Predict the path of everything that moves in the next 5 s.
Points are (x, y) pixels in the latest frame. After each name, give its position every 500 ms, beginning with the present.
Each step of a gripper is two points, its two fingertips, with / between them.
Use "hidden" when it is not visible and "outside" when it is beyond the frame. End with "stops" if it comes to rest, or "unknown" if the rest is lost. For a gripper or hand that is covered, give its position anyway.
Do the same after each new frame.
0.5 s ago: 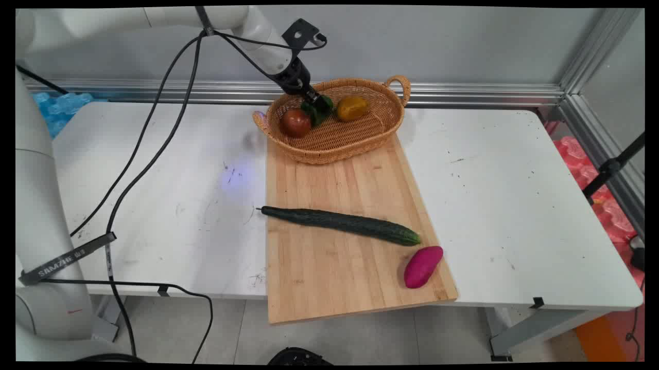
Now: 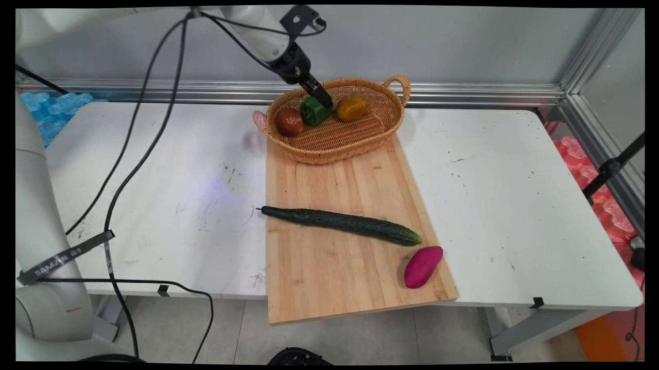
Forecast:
dark green cucumber: (344, 223) (344, 223) (344, 223) (344, 223) (344, 223) (344, 223) (345, 222) (347, 217) (351, 190) (355, 148) (356, 131)
black robot gripper: (325, 107)/(332, 103) (314, 121)/(318, 106) (303, 135)/(305, 109) (300, 159)/(303, 123) (317, 197)/(325, 160) (329, 222)/(341, 188) (339, 227)/(346, 202) (347, 227)/(352, 209) (353, 199)/(357, 182) (362, 156)/(364, 141) (365, 138)/(364, 124)

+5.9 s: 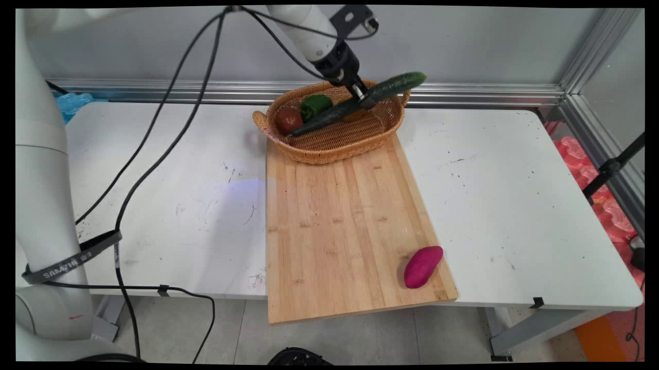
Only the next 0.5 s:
dark green cucumber: (357, 103) (360, 116)
black robot gripper: (370, 107)/(364, 95) (369, 124)/(364, 110)

